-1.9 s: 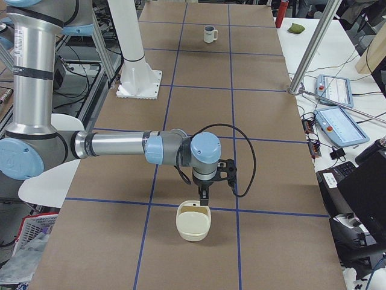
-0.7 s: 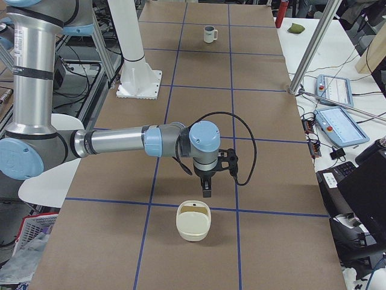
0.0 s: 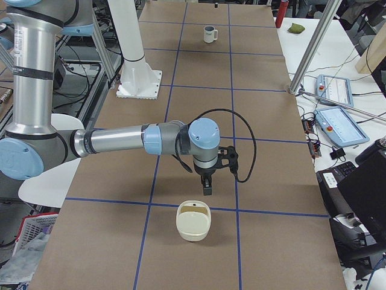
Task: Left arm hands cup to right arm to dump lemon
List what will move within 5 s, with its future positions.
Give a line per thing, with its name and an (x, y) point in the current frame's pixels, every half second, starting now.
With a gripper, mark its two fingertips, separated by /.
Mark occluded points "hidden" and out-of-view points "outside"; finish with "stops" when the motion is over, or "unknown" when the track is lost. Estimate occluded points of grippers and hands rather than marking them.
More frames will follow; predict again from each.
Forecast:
white mug: (210, 34) (210, 34) (210, 34) (210, 33) (210, 31) (212, 28) (220, 22) (225, 21) (229, 23) (234, 29) (240, 35)
robot's left gripper: (213, 6)/(215, 10) (210, 17)/(212, 23) (208, 24)/(210, 29) (206, 27)/(208, 32) (206, 30)/(207, 31) (209, 23)/(209, 23) (217, 17)/(217, 17) (223, 15)/(223, 15) (226, 18)/(226, 19) (230, 26)/(230, 26) (234, 31)/(234, 32)
robot's right gripper: (205, 169)/(207, 191) (205, 169)/(207, 191) (205, 169)/(207, 191) (205, 168)/(208, 190) (205, 167)/(208, 188) (207, 159)/(210, 180) (211, 140)/(213, 162) (223, 134)/(229, 152) (234, 122)/(243, 137) (237, 96)/(247, 109) (226, 80)/(238, 91)

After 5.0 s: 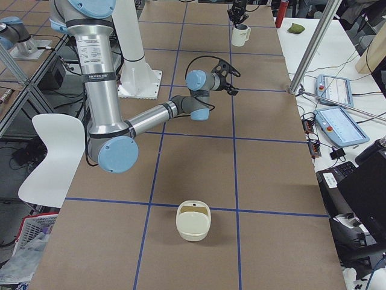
white mug: (240, 36) (239, 42) (239, 49) (238, 56) (234, 60) (230, 63) (226, 65) (223, 65) stops
robot's left gripper: (234, 31)/(234, 32) (234, 37)/(235, 38) (230, 45)/(230, 46) (232, 52)/(232, 52) (228, 56)/(229, 56) (223, 59)/(224, 59) (219, 61)/(220, 61) (217, 61)/(217, 61) (214, 61)/(215, 62) stops
robot's right gripper: (226, 79)/(237, 90) (217, 69)/(228, 79) (214, 70)/(225, 79) (212, 68)/(223, 76) (213, 66)/(224, 73) stops

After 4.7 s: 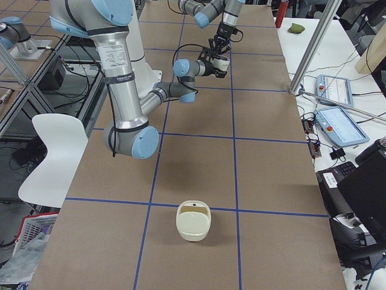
white mug: (221, 66) (221, 66) (222, 67) (222, 67) (237, 88) (253, 110) (247, 132) (232, 155) (220, 163) (209, 168) (201, 171)
robot's left gripper: (213, 62)/(214, 62) (213, 61)/(214, 62) (208, 56)/(220, 62) (213, 50)/(227, 55) (223, 42)/(238, 46) (224, 41)/(239, 45) (227, 39)/(242, 42) (228, 38)/(243, 41) (229, 38)/(243, 41) (230, 37)/(244, 40) (231, 35)/(246, 38)
robot's right gripper: (215, 65)/(226, 73) (216, 65)/(226, 72) (217, 65)/(226, 72) (218, 68)/(227, 75) (232, 85)/(241, 93) (251, 111)/(257, 122) (250, 131)/(254, 145) (232, 152)/(235, 168) (217, 165)/(220, 185) (202, 162)/(204, 183) (203, 159)/(204, 178)

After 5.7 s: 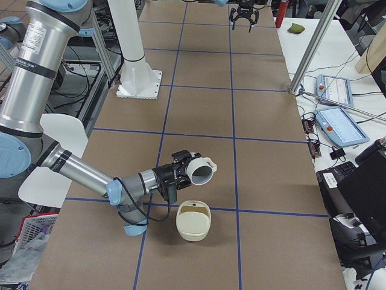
white mug: (200, 170) (198, 173) (196, 176) (195, 177) (193, 178) (192, 179) stops
robot's right gripper: (201, 156)/(202, 173) (200, 160)/(200, 175) (200, 163)/(198, 176) (199, 166)/(196, 177) (199, 169)/(195, 176) (199, 171)/(195, 176) (198, 171)/(194, 175) (197, 171)/(192, 173) stops

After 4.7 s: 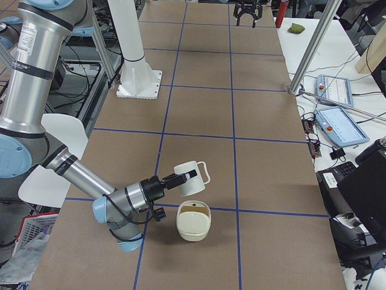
white mug: (190, 178) (189, 177) (189, 175) (190, 174) (191, 173) (191, 176) (190, 179) (195, 176) (212, 161) (235, 140) (246, 122)
robot's right gripper: (197, 172)/(192, 171) (197, 171)/(192, 168) (196, 171)/(191, 166) (196, 171)/(191, 167) (197, 163)/(194, 163) (195, 157)/(194, 164) (191, 162)/(193, 176) (198, 167)/(200, 186) (213, 149)/(213, 171) (230, 131)/(229, 154) (252, 116)/(255, 136)

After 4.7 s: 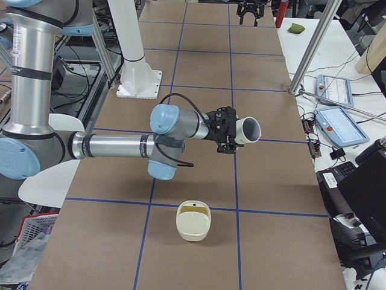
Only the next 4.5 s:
white mug: (246, 130) (247, 114) (247, 97) (245, 84) (240, 75) (235, 67) (230, 62) stops
robot's left gripper: (241, 27)/(254, 29) (242, 27)/(255, 29) (243, 31)/(255, 33) (241, 37)/(252, 39) (234, 39)/(243, 42) (231, 39)/(240, 42) (228, 41)/(236, 44) (224, 46)/(230, 49) (221, 49)/(226, 52) (220, 51)/(225, 54)
robot's right gripper: (242, 123)/(242, 145) (254, 113)/(259, 130) (245, 102)/(252, 112) (240, 82)/(249, 89) (240, 74)/(248, 78) (232, 68)/(240, 72) (227, 64)/(235, 67) (225, 60)/(233, 64) stops

